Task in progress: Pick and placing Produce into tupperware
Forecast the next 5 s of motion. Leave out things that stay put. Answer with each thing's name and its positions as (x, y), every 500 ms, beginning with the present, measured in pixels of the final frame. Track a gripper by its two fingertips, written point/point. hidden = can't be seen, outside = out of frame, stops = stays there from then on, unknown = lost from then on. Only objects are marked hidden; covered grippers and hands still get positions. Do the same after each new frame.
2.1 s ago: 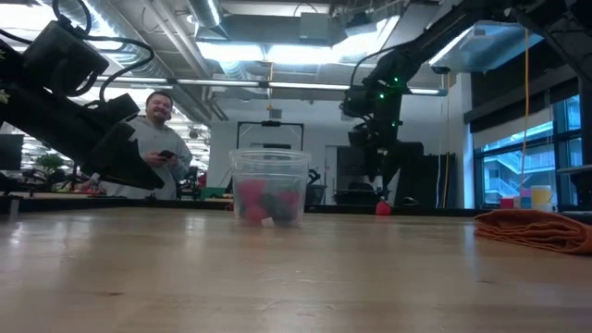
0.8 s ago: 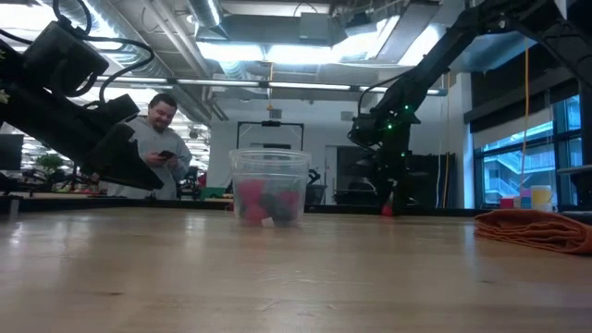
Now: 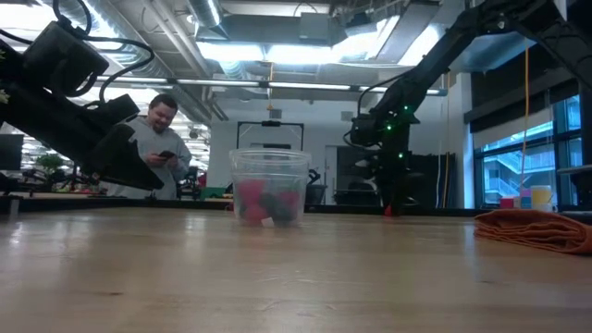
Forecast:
red strawberry: (388, 208) (356, 180) (301, 123) (272, 112) (264, 132) (265, 164) (265, 177) stops
robot's right gripper: (396, 216)/(390, 212) (360, 187)/(356, 184) (296, 120)/(292, 122) (258, 80)/(251, 85) (259, 133)/(253, 136) (267, 163)/(260, 164) (270, 160)/(260, 161) (284, 80)/(291, 92) (311, 123)/(327, 131) (300, 175)/(316, 181) (300, 193)/(316, 196)

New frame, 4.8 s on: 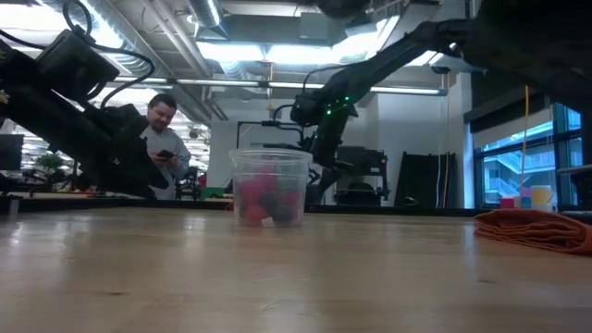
small dark berry: (307, 209) (307, 209) (307, 209) (307, 209) (307, 209) hidden hidden hidden hidden (307, 209) (298, 160)
robot's right gripper: (299, 192)/(317, 196) (307, 196)/(321, 199) (302, 194)/(315, 196) (303, 197)/(317, 200) (307, 205)/(321, 207) (307, 212)/(321, 215) (306, 213)/(320, 216) (308, 214)/(322, 217) (316, 216)/(323, 217) (320, 216)/(324, 217) (323, 183)/(326, 183)

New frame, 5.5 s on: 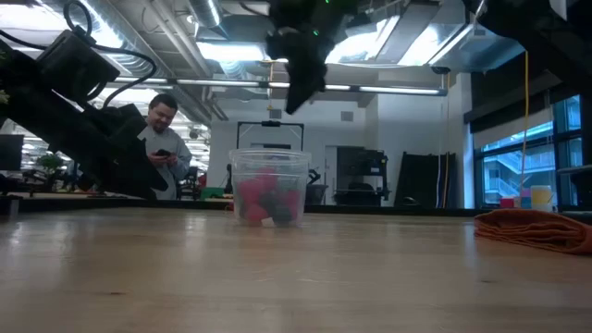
small dark berry: (290, 110) (281, 144) (277, 169) (277, 178) (279, 183) stops
robot's left gripper: (155, 197)/(166, 190) (154, 198)/(165, 191) (153, 199)/(164, 192) (153, 198)/(164, 192) (153, 198)/(164, 192) (189, 160)/(198, 150) (203, 128)/(219, 122) (221, 173)/(236, 171) (219, 202)/(235, 202) (219, 211)/(235, 211) (225, 210)/(230, 210)
robot's right gripper: (292, 113)/(293, 114) (260, 115)/(260, 117) (275, 173)/(274, 174) (279, 176)/(277, 177) (279, 130)/(277, 135) (305, 61)/(308, 71) (330, 74)/(338, 85) (335, 81)/(343, 91) (341, 86)/(348, 95) stops

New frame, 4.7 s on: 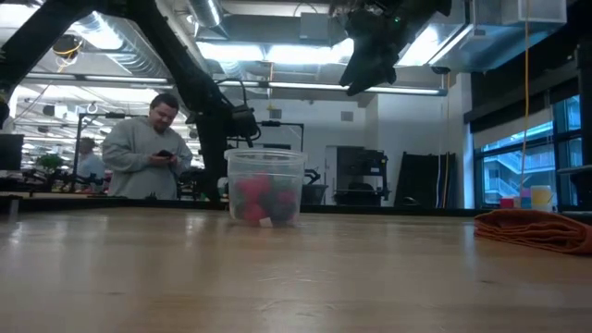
small dark red fruit: (230, 206) (230, 206) (238, 152) (267, 90) (278, 92) (277, 136) (276, 162) (276, 174) (276, 179) stops
robot's left gripper: (220, 210)/(233, 210) (230, 209)/(231, 209) (240, 166)/(240, 166) (260, 60)/(260, 60) (285, 105)/(285, 105) (267, 146)/(267, 146) (264, 164)/(264, 164) (261, 165)/(267, 162) (266, 53)/(274, 45) (199, 33)/(200, 22) (160, 64)/(159, 53)
robot's right gripper: (341, 86)/(348, 95) (342, 86)/(348, 96) (348, 91)/(353, 99) (354, 95)/(358, 103) (358, 97)/(362, 105) (358, 94)/(361, 103) (357, 94)/(361, 103) (357, 94)/(361, 103) (365, 30)/(367, 43) (417, 14)/(416, 30) (441, 36)/(438, 52)

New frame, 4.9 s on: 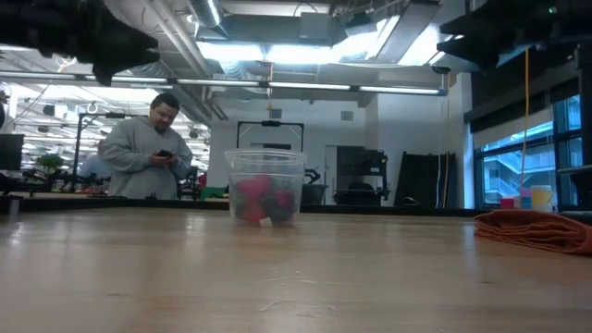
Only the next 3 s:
robot's left gripper: (163, 58)/(162, 46) (161, 83)/(160, 73) stops
robot's right gripper: (438, 31)/(435, 48) (447, 45)/(442, 61) (449, 59)/(445, 74) (447, 75)/(442, 90) (448, 84)/(444, 97) (454, 97)/(450, 108) (454, 97)/(450, 108)

